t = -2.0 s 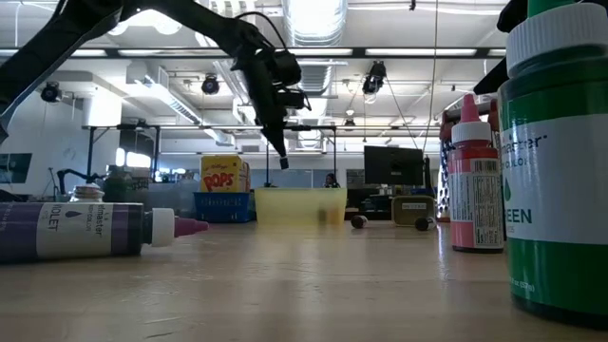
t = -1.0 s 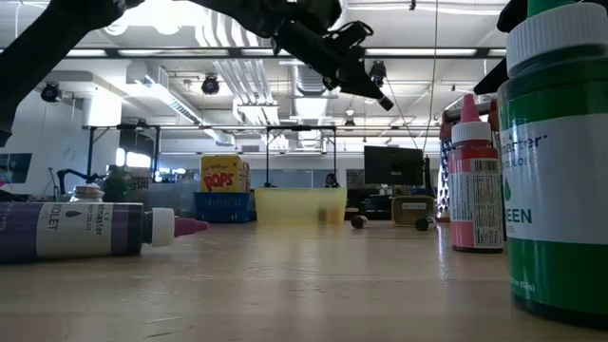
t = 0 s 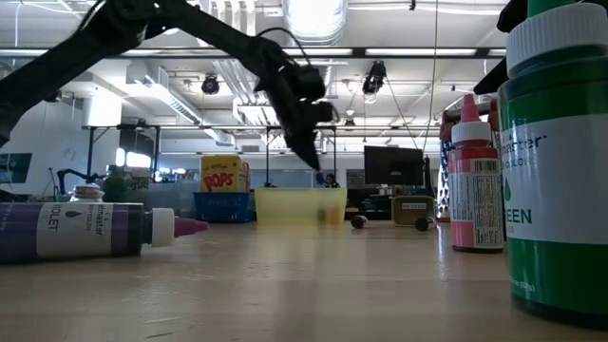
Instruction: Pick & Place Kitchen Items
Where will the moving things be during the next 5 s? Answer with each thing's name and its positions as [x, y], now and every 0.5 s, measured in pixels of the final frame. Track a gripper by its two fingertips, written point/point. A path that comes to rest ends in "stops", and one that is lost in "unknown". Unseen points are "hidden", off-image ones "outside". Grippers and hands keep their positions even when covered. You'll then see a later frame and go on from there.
small dark bottle: [319, 176] [299, 182] [278, 189] hidden hidden hidden hidden hidden hidden hidden hidden
robot's left gripper: [317, 169]/[318, 168] [278, 178]/[278, 177] [264, 180]/[264, 180] [265, 191]/[265, 191] [266, 197]/[266, 197] [263, 198]/[264, 198] [263, 198]/[263, 198] [262, 198]/[263, 198] [262, 198]/[262, 198] [260, 198]/[261, 198] [258, 164]/[260, 165]

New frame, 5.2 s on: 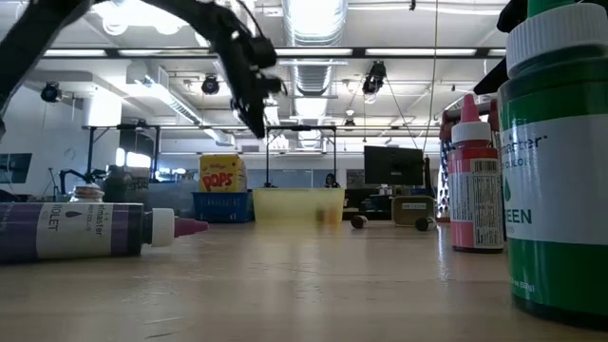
robot's left gripper: [259, 136]/[262, 137] [258, 50]/[257, 44] [212, 22]/[206, 11] [193, 48]/[185, 39] [194, 80]/[189, 68] [160, 100]/[152, 90] [124, 148]/[115, 142] [106, 167]/[100, 166] [94, 175]/[92, 176] [87, 182]/[84, 184] [92, 189]/[89, 190]

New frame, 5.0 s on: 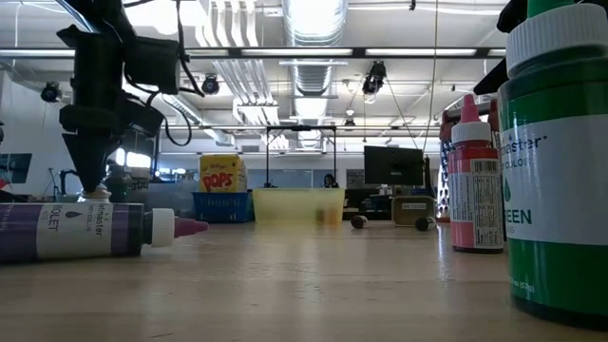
robot's left gripper: [92, 189]/[89, 190] [94, 198]/[91, 199] [101, 193]/[99, 193] [102, 190]/[99, 190] [101, 190]/[98, 190] [101, 179]/[98, 179] [106, 186]/[102, 186] [106, 189]/[102, 190] [103, 196]/[98, 200] [105, 197]/[102, 199] [106, 196]/[103, 199]

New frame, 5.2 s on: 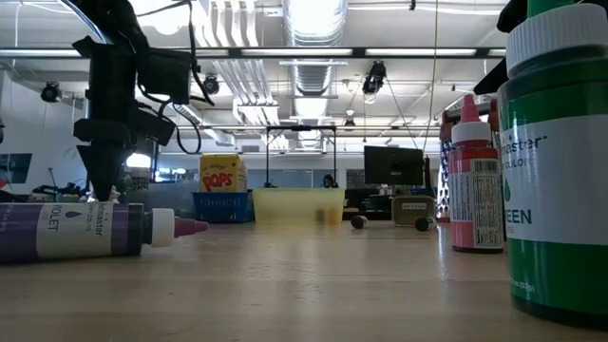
small clear-wrapped snack: [103, 204] [100, 204] [100, 204] [106, 199] [114, 192] [153, 149] [175, 122] [162, 153] [147, 182] [142, 196] [141, 199]
robot's left gripper: [106, 196]/[103, 199] [104, 197]/[100, 199] [100, 196]/[95, 199] [100, 196]/[96, 199] [106, 190]/[99, 191] [174, 133]/[176, 137] [166, 100]/[174, 108] [152, 140]/[163, 142] [139, 172]/[148, 175] [136, 184]/[146, 188] [136, 188]/[146, 192]

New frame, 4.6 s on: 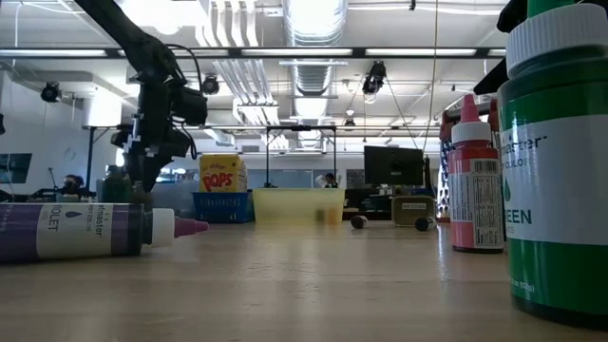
robot's left gripper: [135, 186]/[145, 190] [134, 188]/[143, 192] [133, 188]/[142, 192] [132, 185]/[143, 191] [140, 163]/[151, 167] [162, 138]/[172, 136] [178, 171]/[171, 166] [174, 182]/[166, 185] [178, 184]/[172, 190] [174, 169]/[168, 169] [227, 88]/[216, 69]

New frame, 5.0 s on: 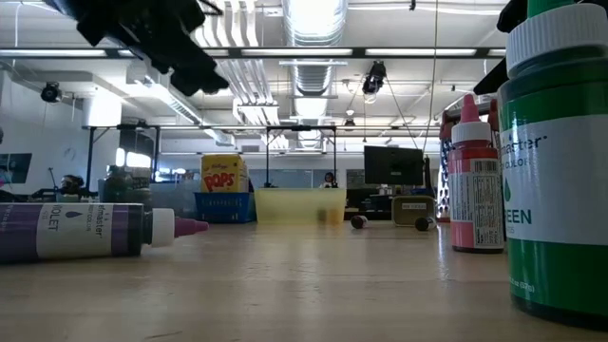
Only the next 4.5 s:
robot's left gripper: [227, 88]/[216, 69] [212, 104]/[204, 91] [175, 124]/[177, 116] [165, 112]/[160, 97] [129, 150]/[118, 132] [141, 136]/[138, 118] [132, 167]/[117, 141] [157, 199]/[142, 181] [154, 244]/[140, 247] [151, 245]/[145, 247]

